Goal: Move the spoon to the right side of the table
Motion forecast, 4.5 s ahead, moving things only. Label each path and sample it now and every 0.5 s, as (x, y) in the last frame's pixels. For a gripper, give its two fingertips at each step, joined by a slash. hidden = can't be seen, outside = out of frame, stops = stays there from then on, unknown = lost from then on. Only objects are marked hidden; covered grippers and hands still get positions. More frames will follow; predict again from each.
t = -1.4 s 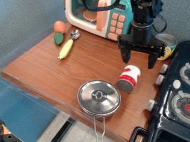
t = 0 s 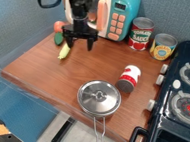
spoon with yellow-green handle: (69, 45) (68, 45) (67, 44) (67, 44) (75, 48) (107, 48) (129, 48) (133, 51) (133, 55) (133, 58)
black robot gripper: (70, 48)/(89, 50) (61, 49)/(79, 52) (55, 48)/(72, 51) (61, 49)/(71, 51) (71, 55)/(81, 55) (105, 54)/(111, 50) (129, 54)/(133, 48) (132, 57)/(136, 51) (131, 61)/(135, 55) (130, 64)/(134, 58)

